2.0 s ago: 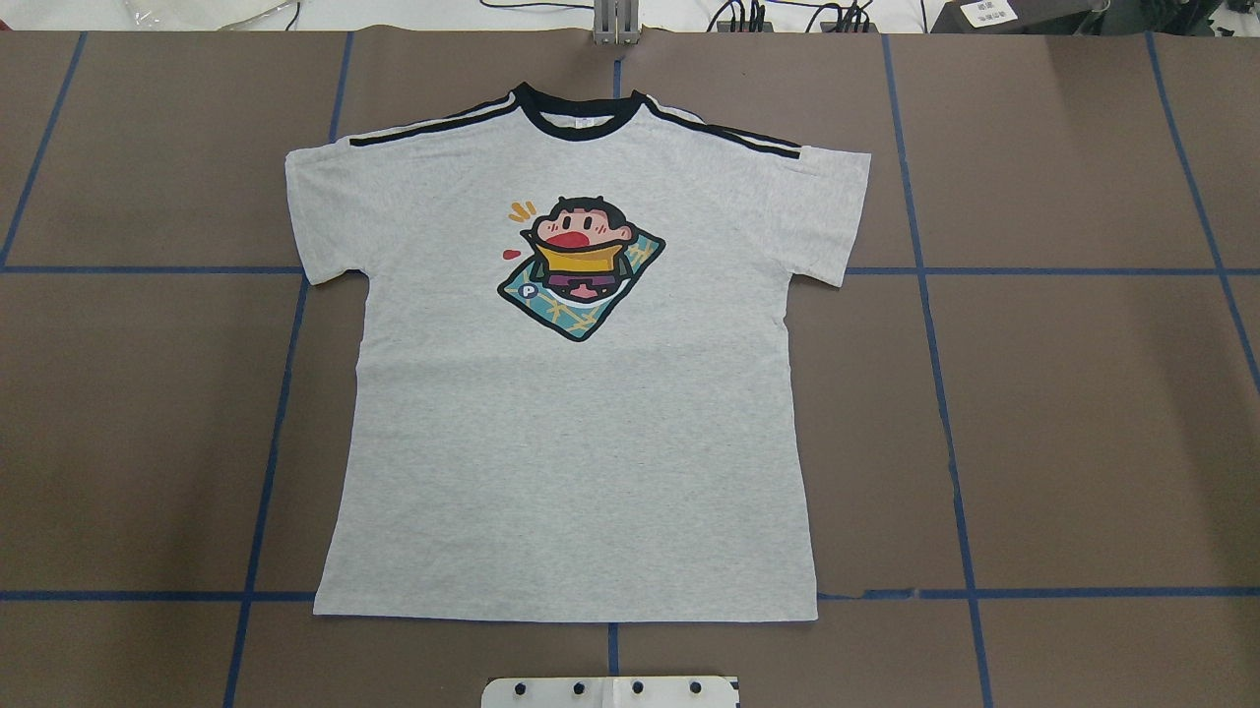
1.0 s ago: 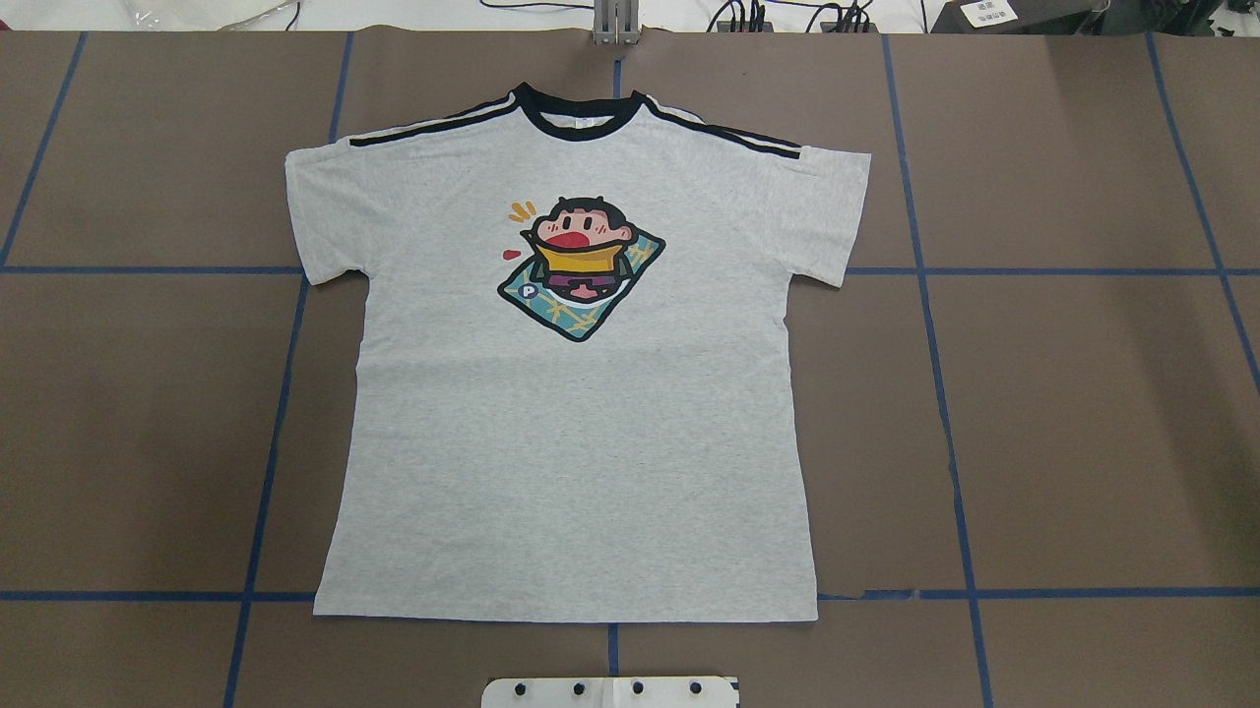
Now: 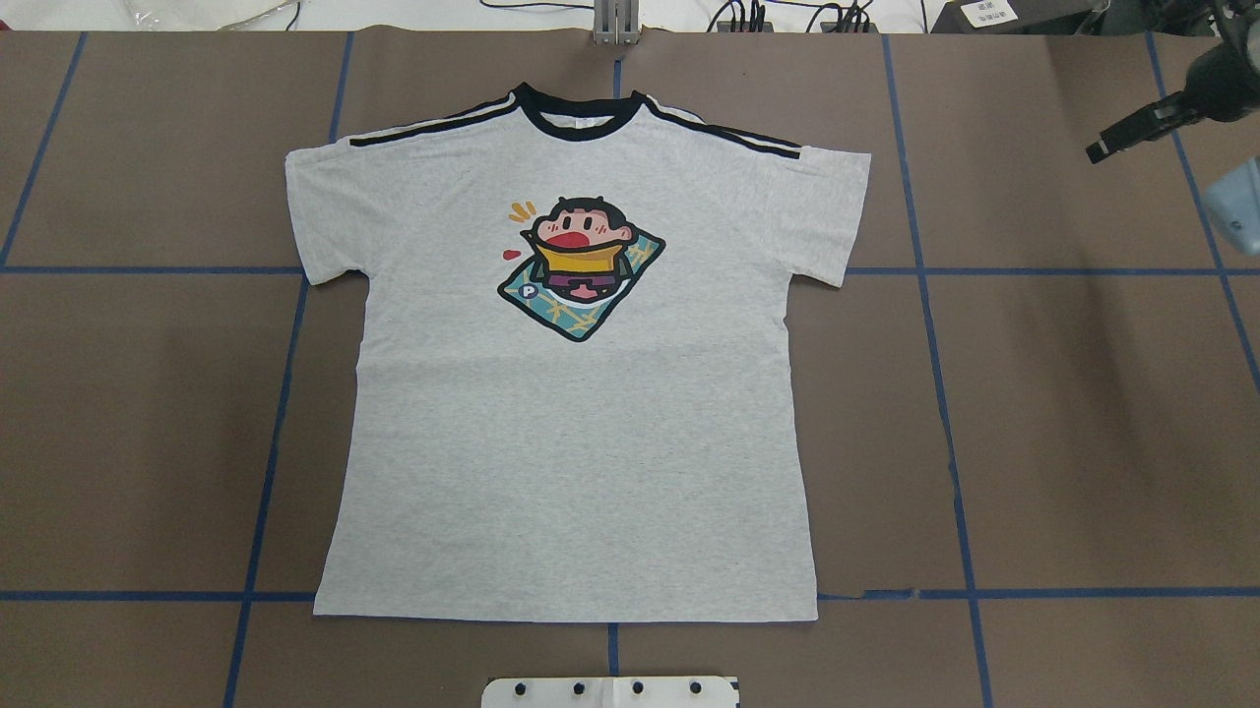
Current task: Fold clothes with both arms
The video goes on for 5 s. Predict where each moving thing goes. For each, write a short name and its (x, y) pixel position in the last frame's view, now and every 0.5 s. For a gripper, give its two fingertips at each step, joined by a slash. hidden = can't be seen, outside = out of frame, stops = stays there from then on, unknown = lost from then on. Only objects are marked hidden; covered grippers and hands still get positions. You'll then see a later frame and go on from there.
robot's right gripper: (1096, 159)/(1151, 137) (925, 106)/(982, 90) (842, 132)/(898, 119) (820, 154)/(874, 141) (825, 161)/(880, 148) (832, 166)/(877, 155) (845, 163)/(858, 160) (828, 148)/(829, 148) (772, 125)/(773, 124) (687, 129)/(689, 129) (663, 156)/(667, 155)

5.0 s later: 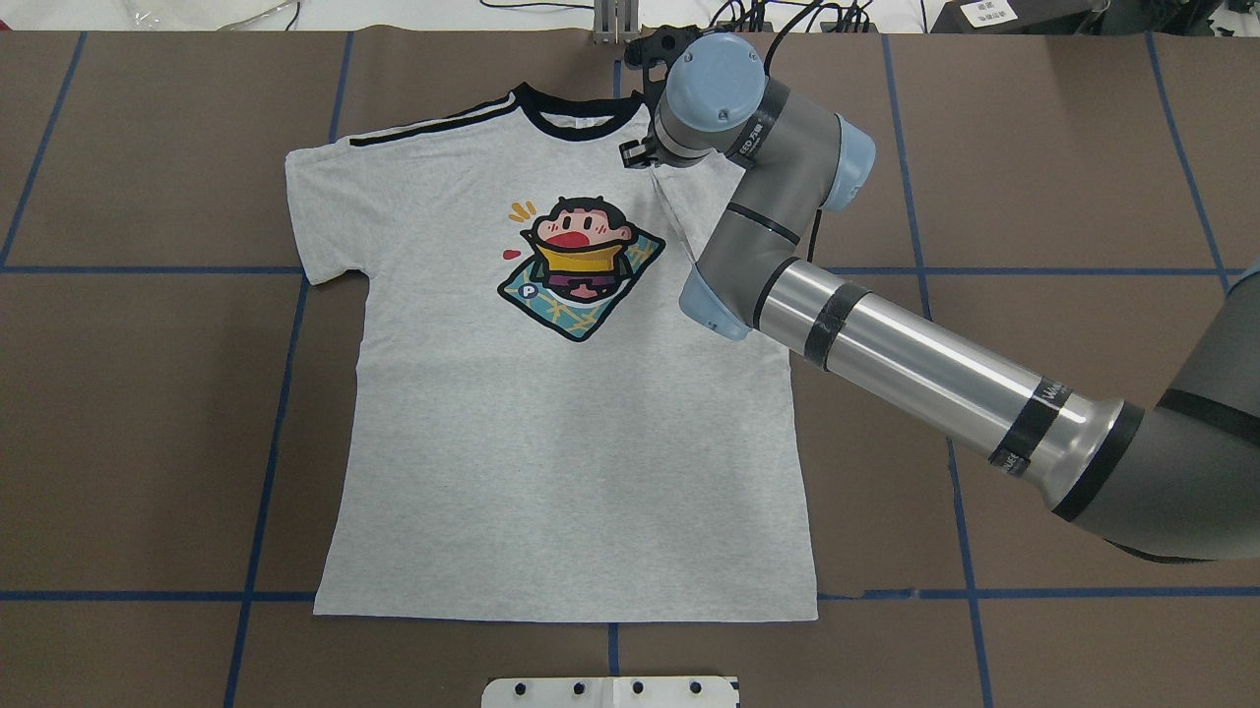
robot's left gripper: outside outside (77, 88)/(141, 97) (208, 78)/(274, 78) (251, 118)/(314, 118) (265, 141)/(322, 140) (269, 149)/(317, 149) (272, 153)/(316, 153) (276, 157)/(318, 157) (286, 159)/(312, 159) (295, 159)/(306, 159)
robot's right gripper: (659, 158)/(669, 155) (626, 151)/(681, 146) (662, 136)/(734, 142) (716, 146)/(792, 162) (727, 170)/(803, 183) (718, 185)/(794, 194) stops

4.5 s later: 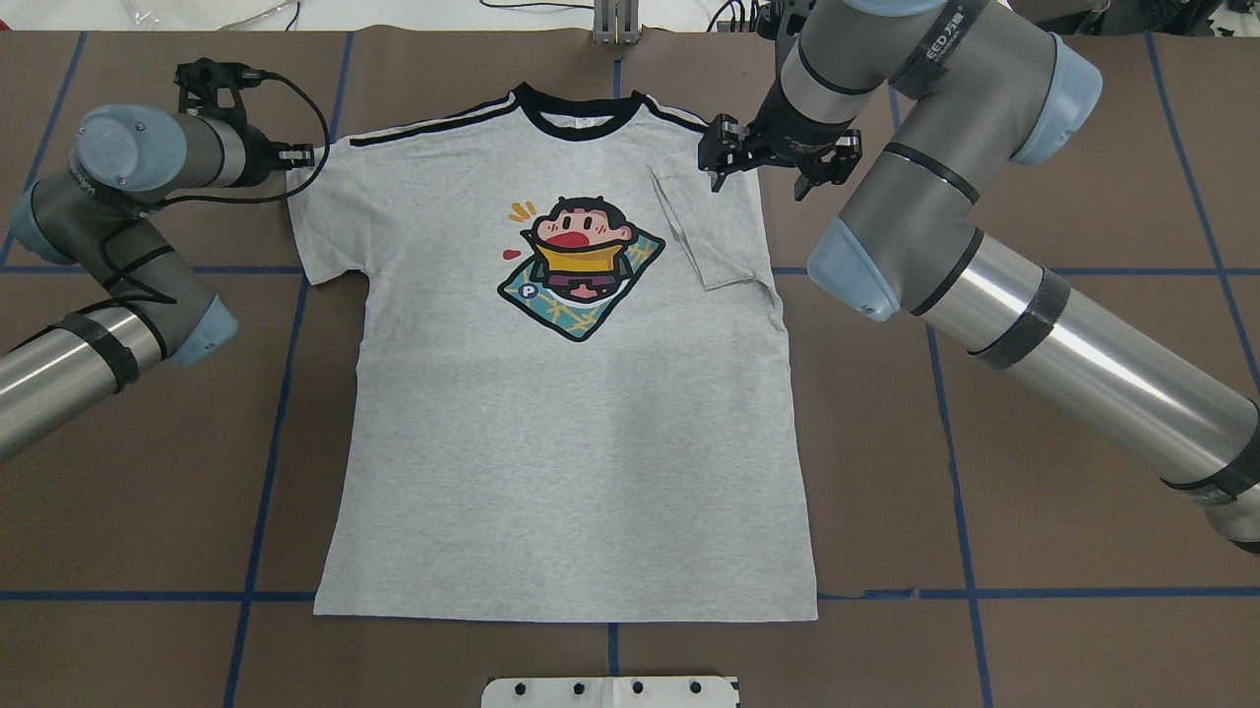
robot's left gripper: (285, 159)/(313, 159) (294, 159)/(306, 159) (315, 143)/(318, 143) (412, 141)/(414, 141) (500, 154)/(502, 153) (504, 150)/(507, 149) (487, 147)/(519, 141) (408, 184)/(470, 174) (330, 245)/(397, 236) (270, 305)/(338, 299) (263, 314)/(331, 308)
robot's right gripper: (717, 186)/(793, 193) (717, 185)/(793, 193) (717, 185)/(793, 192) (718, 185)/(794, 193) (722, 185)/(798, 193) (725, 187)/(801, 194) (727, 188)/(803, 195) (750, 222)/(826, 228) (797, 330)/(874, 334) (765, 485)/(846, 490) (760, 567)/(840, 573)

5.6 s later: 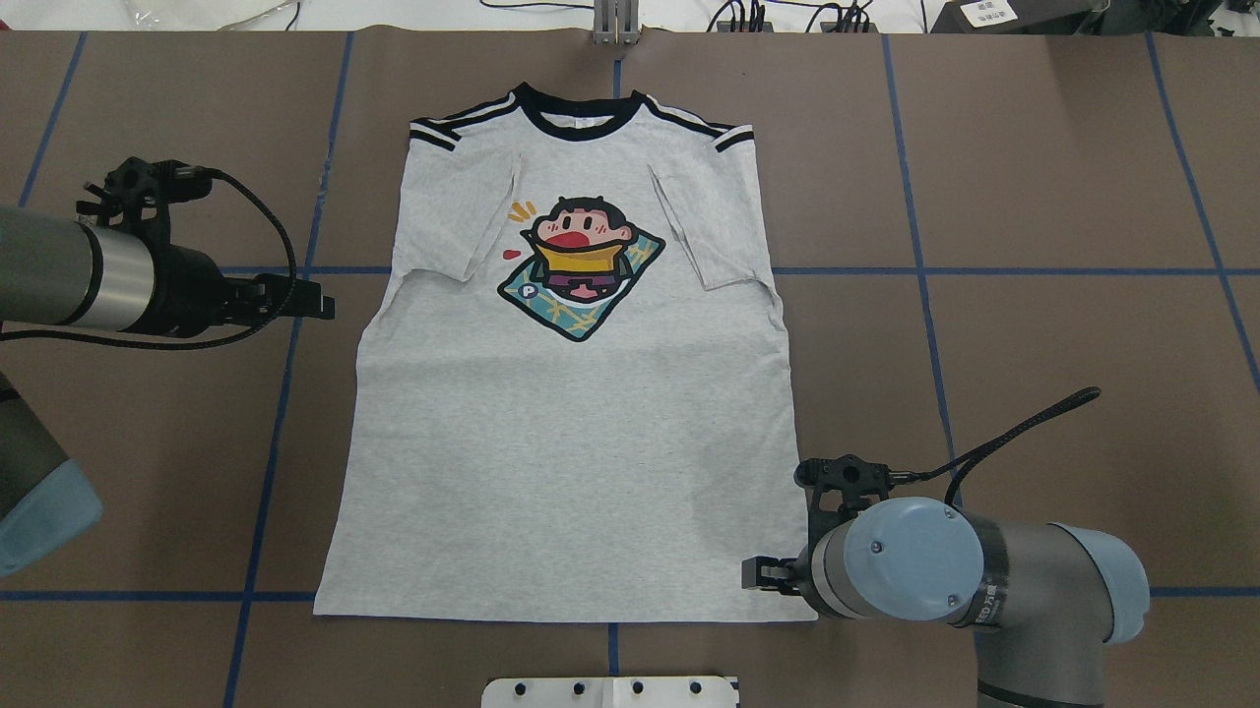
robot's left gripper: (263, 315)/(332, 309) (263, 315)/(332, 309) (262, 315)/(331, 309) (262, 314)/(330, 308) (262, 314)/(331, 308) (261, 313)/(330, 307) (246, 331)/(315, 324) (258, 441)/(329, 428) (303, 552)/(376, 532) (300, 581)/(375, 561) (296, 595)/(370, 577)
robot's right gripper: (765, 580)/(844, 587) (765, 598)/(840, 603) (767, 605)/(834, 609) (772, 605)/(836, 609) (781, 605)/(823, 608) (795, 606)/(809, 607) (792, 605)/(794, 605) (783, 596)/(786, 596) (781, 586)/(783, 586) stops

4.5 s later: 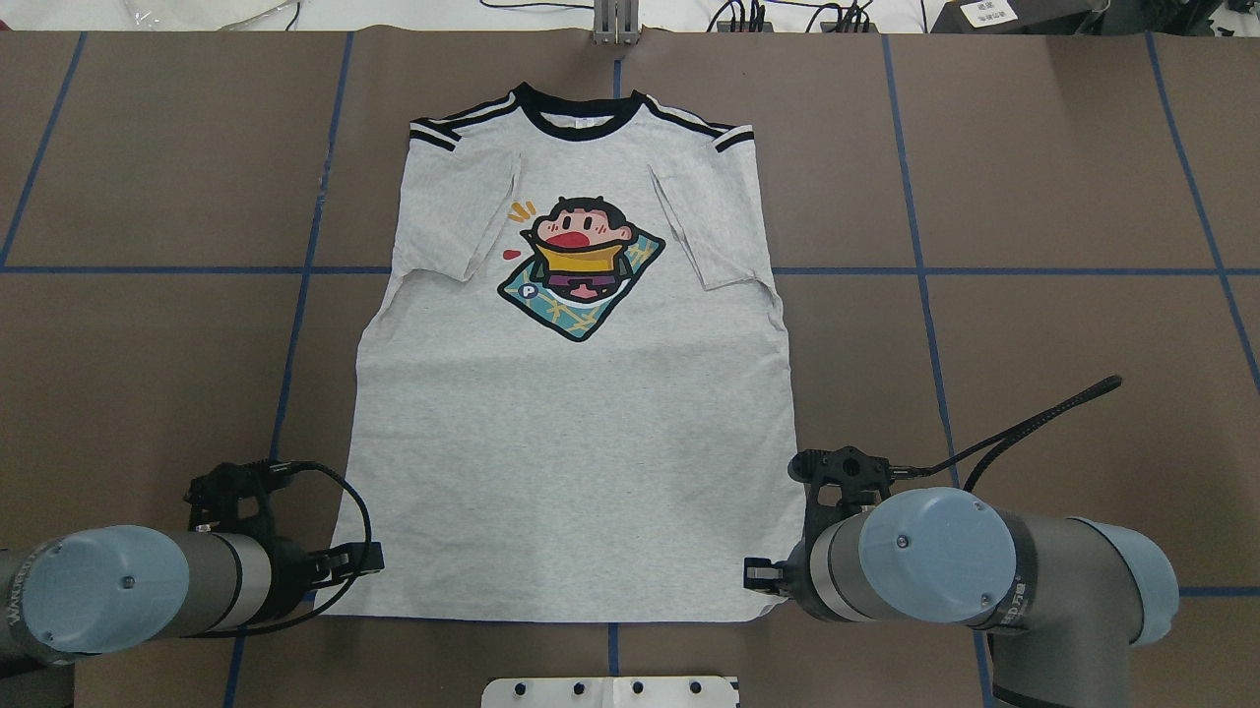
grey printed T-shirt: (573, 374) (573, 374) (573, 374) (572, 375) (571, 377) (571, 378) (584, 383) (604, 414) (625, 463) (626, 466) (628, 382)
robot's left gripper: (300, 580)/(375, 560) (295, 595)/(370, 577) (300, 604)/(367, 588) (302, 604)/(360, 590) (319, 601)/(356, 593) (355, 594)/(358, 594) (364, 594)/(367, 593) (369, 618)/(372, 618) outside (371, 686)/(374, 686) (367, 537)/(371, 537)
robot's right gripper: (782, 586)/(784, 586) (782, 586)/(784, 586) (782, 585)/(784, 585) (782, 585)/(784, 585) (782, 585)/(784, 585) (782, 585)/(784, 585) (816, 590)/(818, 590) (867, 632)/(869, 632) (921, 686)/(923, 687) (910, 576)/(912, 576) (911, 423)/(914, 423)

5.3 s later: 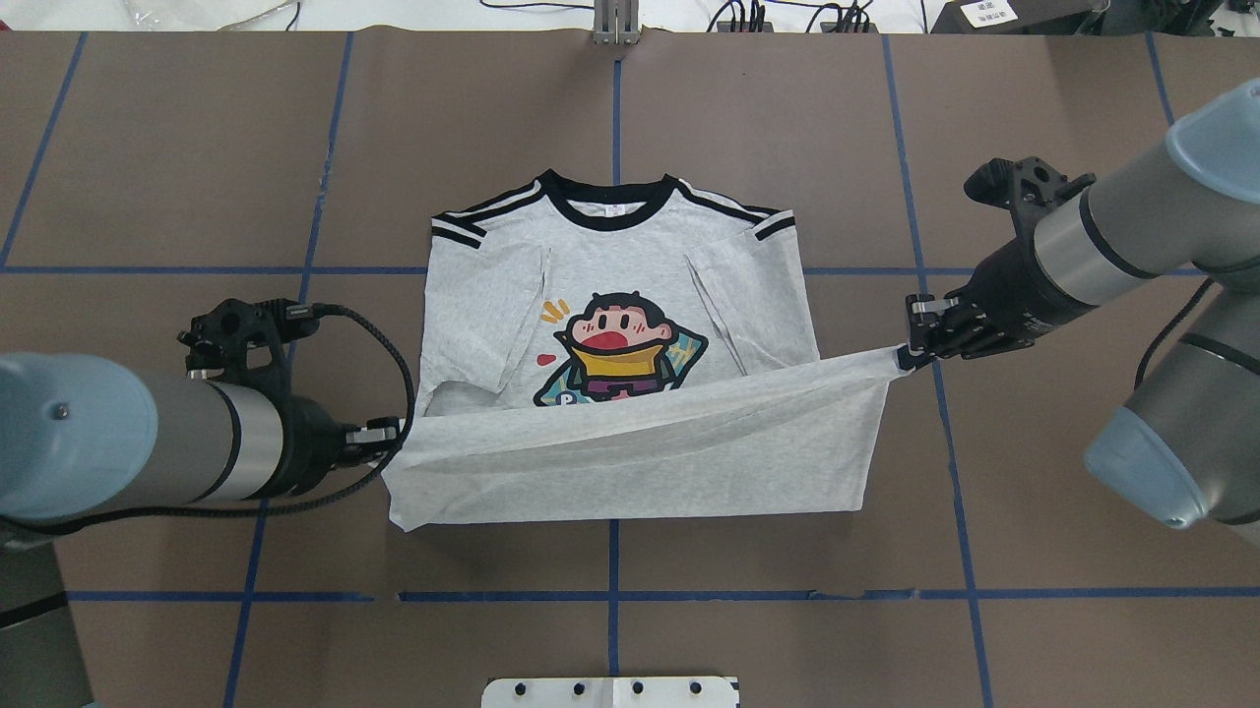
grey printed T-shirt: (630, 366) (619, 349) (614, 337) (612, 324) (612, 315) stops
robot's left gripper: (380, 451)/(383, 450) (379, 334)/(382, 334) (379, 283)/(382, 282) (385, 236)/(388, 236) (394, 224)/(397, 223) (380, 205)/(383, 204) (393, 193)/(396, 193) (406, 188)/(409, 187) (385, 195)/(433, 179) (373, 193)/(441, 171) (375, 189)/(443, 168)
robot's right gripper: (901, 363)/(903, 363) (868, 314)/(870, 314) (849, 256)/(851, 257) (844, 206)/(846, 207) (835, 179)/(837, 180) (822, 168)/(824, 169) (818, 166)/(820, 166) (813, 170)/(816, 170) (790, 170)/(836, 183) (758, 235)/(826, 252) (759, 322)/(827, 336)

